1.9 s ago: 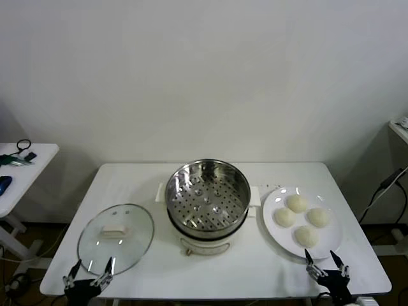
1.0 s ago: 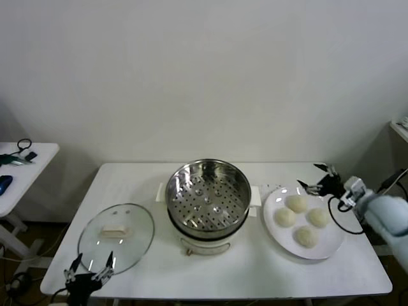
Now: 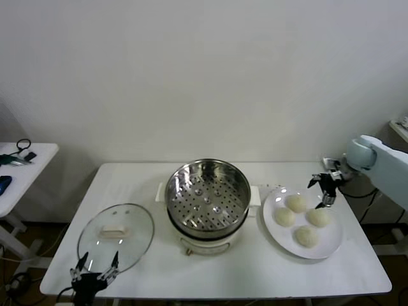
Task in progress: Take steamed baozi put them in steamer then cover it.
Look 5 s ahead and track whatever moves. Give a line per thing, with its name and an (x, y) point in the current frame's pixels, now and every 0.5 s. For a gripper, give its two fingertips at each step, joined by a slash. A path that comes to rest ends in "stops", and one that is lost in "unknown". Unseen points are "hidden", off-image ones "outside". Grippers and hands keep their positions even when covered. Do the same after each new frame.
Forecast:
white baozi: (296, 203) (296, 203) (296, 203) (289, 185) (283, 168) (265, 161) (229, 171) (210, 178) (208, 180) stops
robot's left gripper: (87, 253)/(116, 251) (89, 254)/(118, 252) (91, 255)/(120, 254) (90, 255)/(120, 254) (92, 253)/(121, 252) (92, 252)/(121, 251) (91, 251)/(120, 250) (91, 249)/(121, 249) (92, 249)/(122, 249) stops
robot's right gripper: (308, 189)/(314, 210) (299, 192)/(305, 211) (298, 195)/(303, 214) (296, 195)/(301, 212) (285, 170)/(294, 186) (233, 149)/(251, 163) (207, 173)/(227, 179) (200, 178)/(219, 183) (195, 174)/(218, 180) (238, 146)/(256, 164) (281, 181)/(290, 204)

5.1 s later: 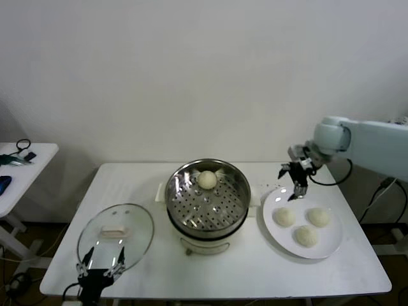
white baozi: (284, 217) (284, 217) (284, 214) (280, 198) (277, 182) (230, 161) (196, 177) (187, 193) (186, 197) stops
robot's right gripper: (282, 188)/(290, 211) (287, 204)/(293, 226) (285, 208)/(289, 230) (286, 209)/(289, 225) (277, 175)/(280, 191) (220, 151)/(223, 169) (192, 175)/(195, 193) (188, 188)/(191, 206) (190, 180)/(194, 203) (254, 165)/(262, 189) (298, 204)/(307, 228)

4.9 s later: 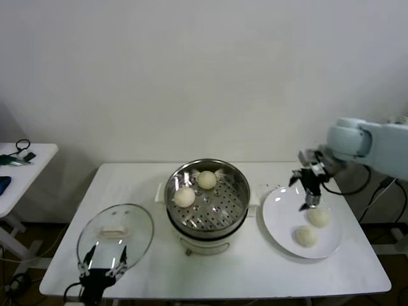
white baozi: (307, 236) (307, 236) (307, 236) (304, 227) (298, 204) (258, 192) (222, 198) (209, 220) (205, 219) stops
robot's right gripper: (296, 196)/(305, 220) (305, 219)/(313, 243) (307, 225)/(313, 249) (304, 227)/(309, 247) (296, 200)/(303, 216) (239, 160)/(256, 173) (209, 205)/(230, 210) (201, 220)/(220, 222) (194, 216)/(220, 220) (241, 174)/(264, 189) (307, 180)/(321, 202)

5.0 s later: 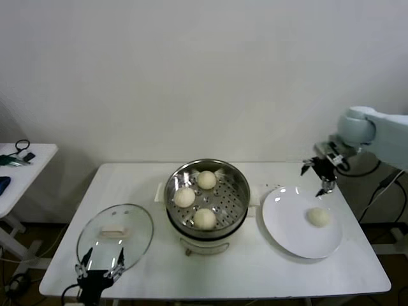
white baozi: (318, 217) (318, 217) (318, 217) (317, 214) (294, 178) (267, 179) (240, 190) (227, 196) stops
robot's left gripper: (91, 248)/(122, 247) (91, 252)/(121, 251) (90, 253)/(120, 252) (90, 252)/(120, 251) (91, 249)/(122, 248) (91, 245)/(122, 245) (90, 246)/(121, 246) (90, 247)/(121, 246) (87, 244)/(118, 243) (84, 231)/(115, 232) (80, 222)/(112, 223)
robot's right gripper: (307, 180)/(321, 202) (319, 198)/(329, 220) (317, 206)/(325, 227) (317, 208)/(324, 225) (294, 170)/(300, 187) (239, 157)/(245, 176) (227, 182)/(234, 200) (227, 187)/(234, 205) (223, 163)/(230, 186) (245, 115)/(234, 136) (296, 123)/(275, 135)

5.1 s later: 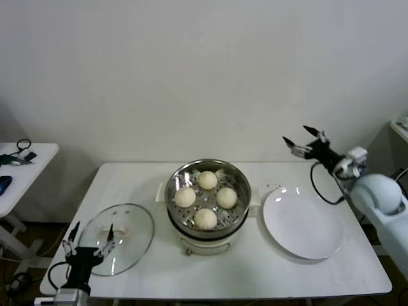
glass lid with white handle: (116, 239) (116, 239) (116, 239) (116, 239) (116, 239) (113, 239) (99, 228) (102, 201) (144, 184) (196, 186) (213, 192)
robot's left gripper: (78, 222)/(111, 223) (64, 214)/(96, 221) (91, 225)/(103, 236) (103, 225)/(108, 237) (109, 215)/(113, 227) (109, 218)/(111, 223) (100, 213)/(101, 214) (82, 178)/(83, 180) (133, 162)/(134, 163) (191, 161)/(191, 162) (210, 168)/(210, 170)
robot's right gripper: (306, 132)/(284, 142) (325, 209)/(302, 214) (325, 228)/(301, 230) (325, 235)/(301, 236) (325, 238)/(300, 238) (324, 235)/(299, 236) (323, 232)/(298, 233) (321, 231)/(296, 232) (318, 229)/(293, 231) (321, 231)/(296, 233) (323, 232)/(298, 233)

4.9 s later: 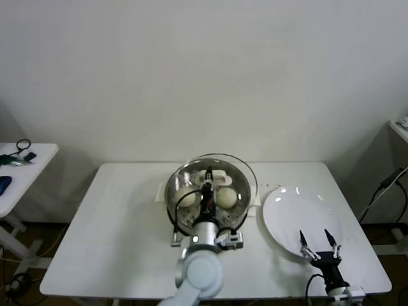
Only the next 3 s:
robot's left gripper: (209, 166)/(209, 168) (209, 170)/(209, 172) (205, 174)/(205, 175) (206, 170)/(208, 178) (197, 168)/(206, 185) (145, 168)/(169, 182) (110, 208)/(138, 212)

